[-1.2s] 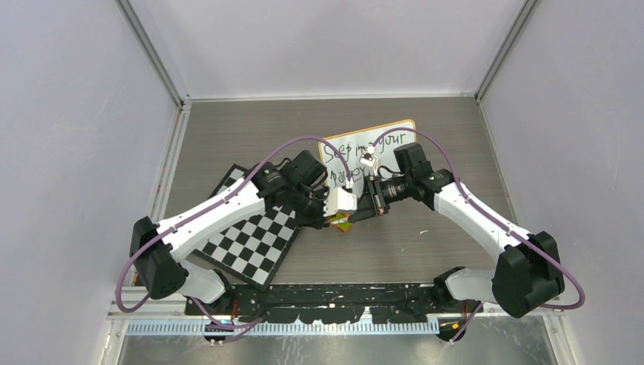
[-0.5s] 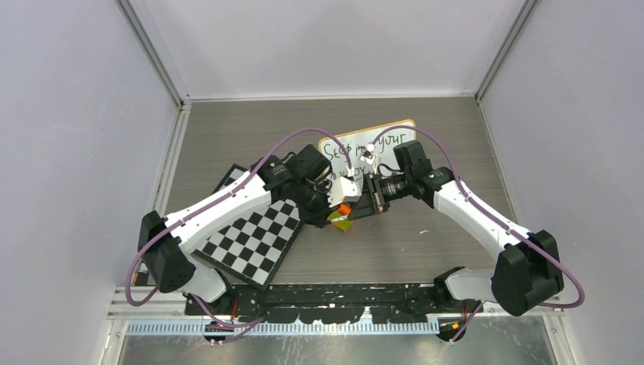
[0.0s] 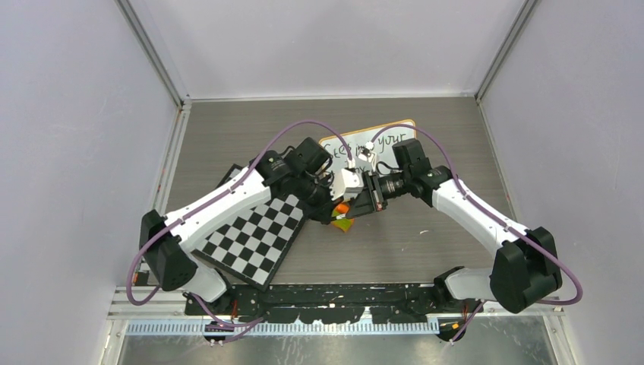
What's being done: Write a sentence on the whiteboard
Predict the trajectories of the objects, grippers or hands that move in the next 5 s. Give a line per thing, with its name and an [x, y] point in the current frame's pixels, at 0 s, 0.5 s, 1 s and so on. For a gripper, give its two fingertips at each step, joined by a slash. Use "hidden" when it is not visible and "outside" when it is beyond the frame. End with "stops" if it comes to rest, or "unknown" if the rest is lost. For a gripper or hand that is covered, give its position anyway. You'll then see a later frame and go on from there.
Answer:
white marker with black cap: [342, 216] [341, 215] hidden [341, 168] [339, 182] [339, 196] [340, 202] [343, 206] [345, 206] [343, 209] hidden
robot's left gripper: [330, 220]/[330, 221] [329, 221]/[330, 222] [330, 195]/[334, 208] [300, 153]/[311, 163] [323, 180]/[325, 191] [323, 199]/[324, 205] [327, 209]/[327, 212] [331, 215]/[331, 217] [326, 219]/[327, 221] stops
robot's right gripper: [346, 216]/[347, 216] [342, 217]/[343, 217] [342, 197]/[344, 197] [348, 171]/[349, 171] [340, 182]/[341, 182] [341, 193]/[341, 194] [340, 201]/[341, 202] [344, 202]/[349, 196] [365, 203]/[374, 180] [357, 217]/[361, 190] [353, 220]/[352, 205]

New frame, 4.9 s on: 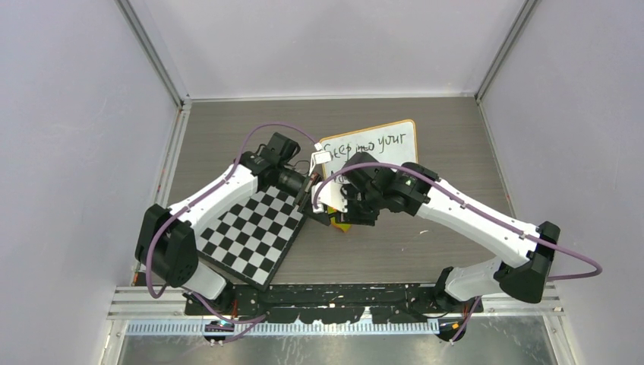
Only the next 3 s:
white marker with black cap: hidden hidden hidden [404, 167] [419, 182] [433, 196] [446, 209]
robot's left gripper: [330, 221]/[330, 222] [329, 222]/[330, 223] [318, 198]/[320, 203] [292, 169]/[303, 177] [269, 165]/[288, 176] [250, 170]/[273, 179] [247, 172]/[268, 177]
robot's right gripper: [354, 219]/[353, 203] [353, 218]/[353, 216] [358, 213]/[358, 210] [397, 177]/[399, 175] [450, 201]/[453, 201] [448, 210]/[453, 210] [442, 207]/[460, 207]

